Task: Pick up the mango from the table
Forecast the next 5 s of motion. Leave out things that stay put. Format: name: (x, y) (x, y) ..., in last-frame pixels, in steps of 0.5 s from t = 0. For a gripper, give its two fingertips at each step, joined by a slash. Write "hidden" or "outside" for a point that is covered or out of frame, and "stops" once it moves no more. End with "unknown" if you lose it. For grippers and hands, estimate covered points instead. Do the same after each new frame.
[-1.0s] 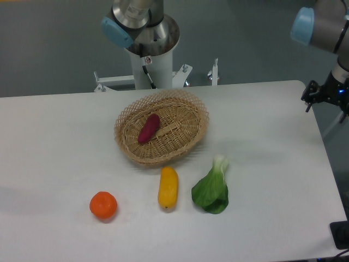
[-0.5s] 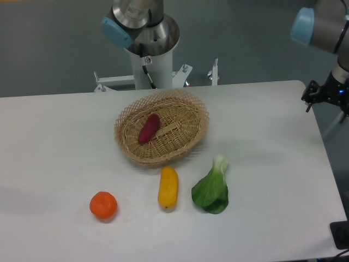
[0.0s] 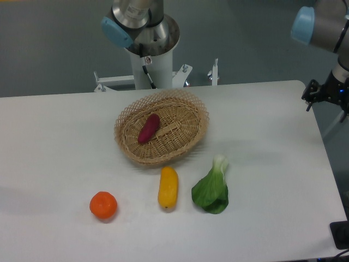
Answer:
gripper: (339, 119)/(308, 109) (336, 122)/(305, 112) (326, 130)/(296, 118) (298, 150)/(268, 141) (267, 170)/(236, 163) (254, 174)/(223, 166) (222, 185)/(192, 177) (208, 188)/(178, 180) (196, 190)/(167, 181) (190, 190)/(162, 183) (187, 190)/(159, 184)

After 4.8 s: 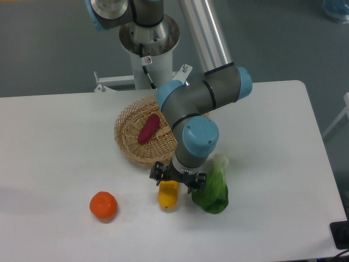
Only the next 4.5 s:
yellow mango: (168, 188) (168, 188) (168, 188) (169, 188) (172, 188) (182, 190) (212, 181) (243, 165) (261, 155) (274, 149)
gripper: (188, 190)/(159, 183) (187, 191)/(159, 185) (185, 194)/(156, 190) (184, 194)/(156, 190) (177, 195)/(166, 193) (184, 196)/(173, 195) (219, 188)/(207, 186) (248, 171)/(237, 169) (269, 160)/(258, 157) (279, 156)/(268, 152)

